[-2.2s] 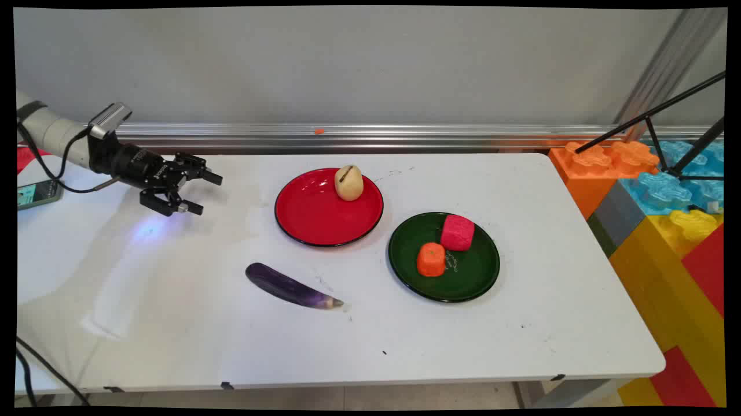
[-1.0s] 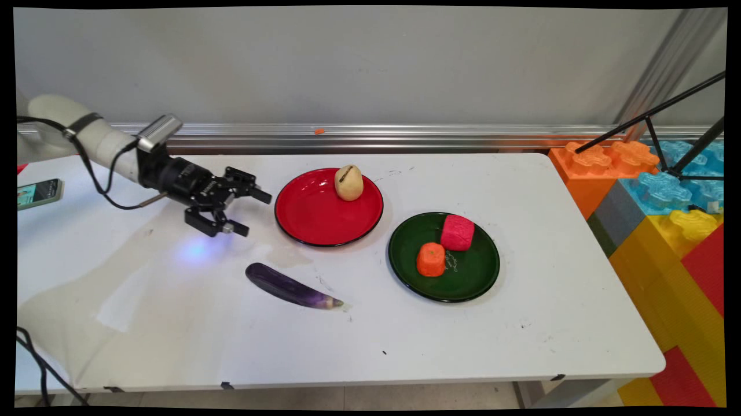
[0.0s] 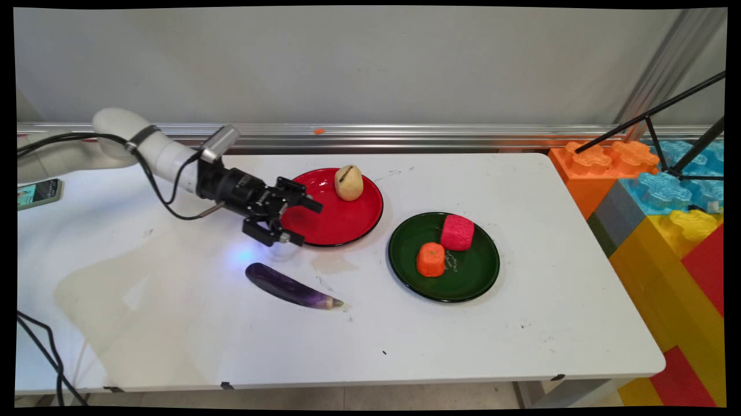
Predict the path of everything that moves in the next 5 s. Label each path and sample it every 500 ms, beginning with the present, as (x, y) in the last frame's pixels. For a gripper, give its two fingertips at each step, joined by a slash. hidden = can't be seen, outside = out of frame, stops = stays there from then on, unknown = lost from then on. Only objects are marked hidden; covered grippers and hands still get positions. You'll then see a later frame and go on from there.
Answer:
black two-finger gripper: (322, 209)/(302, 242) (345, 215)/(327, 247) (369, 221)/(351, 253) (389, 221)/(375, 253) (406, 222)/(394, 254) (414, 227)/(403, 260) (421, 234)/(409, 266) (427, 239)/(416, 271) (432, 243)/(423, 270) (436, 247)/(428, 269) (429, 251)/(422, 273)

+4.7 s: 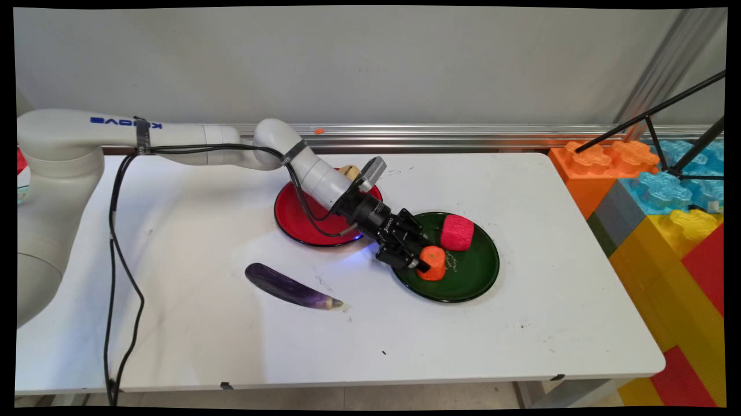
orange toy fruit: (431, 263) (422, 268) (421, 258) (420, 246) (412, 230) (393, 223) (362, 229) (331, 242) (299, 255) (273, 277) (258, 296)
black two-finger gripper: (437, 247)/(428, 269) (426, 253)/(419, 275) (424, 243)/(417, 265) (423, 231)/(416, 253) (415, 215)/(407, 236) (396, 207)/(386, 229) (364, 212)/(351, 235) (332, 224)/(318, 249) (301, 237)/(285, 262) (278, 259)/(257, 285) (265, 279)/(241, 304)

